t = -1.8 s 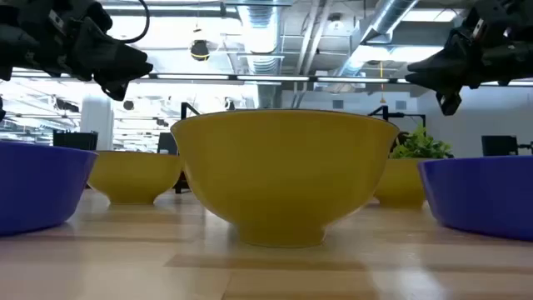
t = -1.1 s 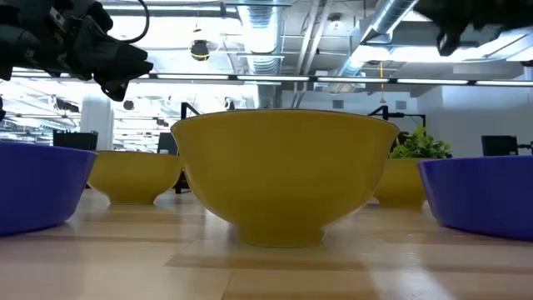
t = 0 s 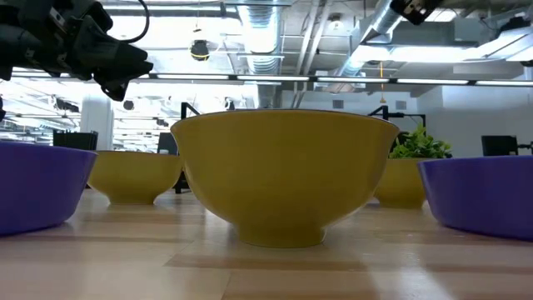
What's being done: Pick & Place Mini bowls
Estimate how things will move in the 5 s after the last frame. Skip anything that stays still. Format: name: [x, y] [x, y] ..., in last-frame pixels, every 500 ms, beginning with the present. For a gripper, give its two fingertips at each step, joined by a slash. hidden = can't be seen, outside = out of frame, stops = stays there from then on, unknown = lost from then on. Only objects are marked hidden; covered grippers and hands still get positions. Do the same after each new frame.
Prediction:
yellow mini bowl: [406, 182] [406, 182] [406, 182] [406, 182] [406, 182] [405, 182] [405, 182] [397, 161] [378, 109] [359, 56] [348, 25]
robot's right gripper: outside/[428, 11] [462, 78]/[446, 85] [485, 124]/[448, 134] [466, 155]/[439, 158] [459, 158]/[431, 160] [463, 164]/[436, 166] [454, 173]/[434, 174] [451, 182]/[437, 182] [424, 174]/[423, 173] [399, 98]/[399, 98] outside

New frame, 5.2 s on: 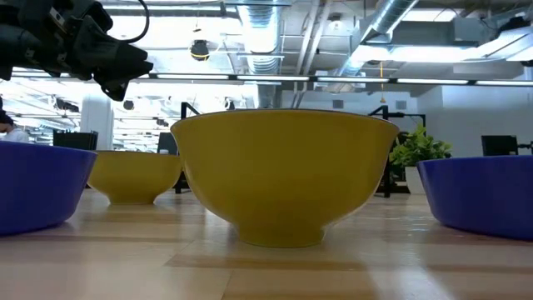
yellow mini bowl: hidden hidden [323, 19] [322, 43] [322, 65] [323, 94] [324, 107] [328, 108] [332, 110] stops
robot's right gripper: outside outside [338, 14]/[338, 14] [333, 44]/[333, 44] [332, 63]/[332, 63] [328, 96]/[328, 96] [339, 105]/[339, 105] [339, 105]/[338, 105] [339, 106]/[338, 105] [337, 104]/[334, 104] [344, 88]/[337, 87]

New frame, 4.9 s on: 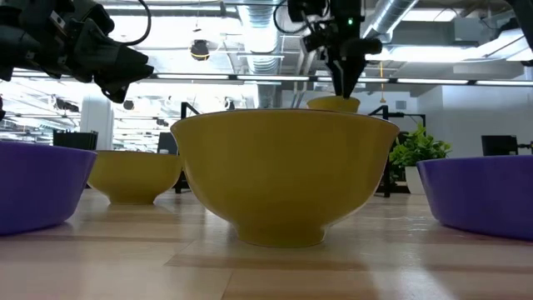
robot's left gripper: [161, 71]/[154, 61] [161, 71]/[155, 62] [161, 74]/[155, 65] [162, 69]/[156, 59] [164, 56]/[158, 46] [164, 52]/[158, 42] [164, 49]/[158, 38] [165, 46]/[158, 36] [165, 43]/[158, 32] [165, 40]/[158, 29] [165, 37]/[159, 26]
robot's right gripper: [346, 97]/[340, 95] [337, 18]/[329, 24] outside outside outside outside outside outside [363, 31]/[347, 63] [334, 77]/[334, 103] [326, 110]/[331, 127]

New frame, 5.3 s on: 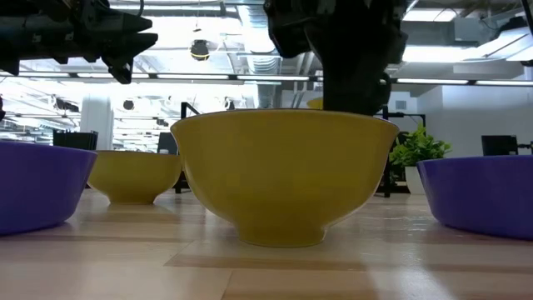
yellow mini bowl: [284, 175] [296, 176] [308, 176] hidden hidden hidden hidden [260, 2] [267, 4] [272, 6] [264, 8]
robot's right gripper: [337, 141]/[343, 152] [337, 165]/[342, 173] [333, 167]/[336, 173] [326, 134]/[326, 135] outside outside outside outside outside outside outside

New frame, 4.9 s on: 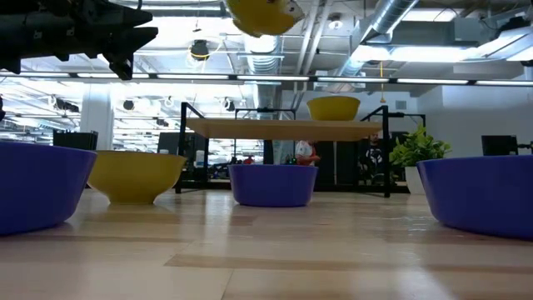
yellow mini bowl: [264, 8] hidden hidden hidden hidden [330, 53] [333, 65] [334, 85] [333, 95] stops
robot's right gripper: outside outside outside outside [298, 50]/[298, 50] [327, 51]/[327, 51] [349, 63]/[349, 63] [341, 90]/[341, 90] stops

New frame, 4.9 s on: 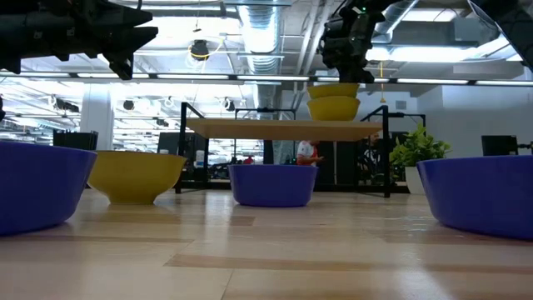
robot's left gripper: [165, 30]/[159, 18] [165, 30]/[159, 18] [165, 30]/[159, 18] [165, 29]/[159, 17] [165, 28]/[159, 16] [165, 28]/[159, 16] [165, 27]/[159, 15] [164, 17]/[158, 5] [177, 12]/outside [202, 33]/[198, 20] [147, 77]/[144, 61]
robot's right gripper: [341, 94]/[341, 94] [339, 93]/[339, 93] [338, 92]/[340, 94] [337, 90]/[341, 94] [333, 64]/[336, 69] [347, 1]/[346, 9] outside [397, 0]/[397, 10] [407, 7]/[407, 17] [422, 11]/[421, 21] [420, 33]/[417, 43]

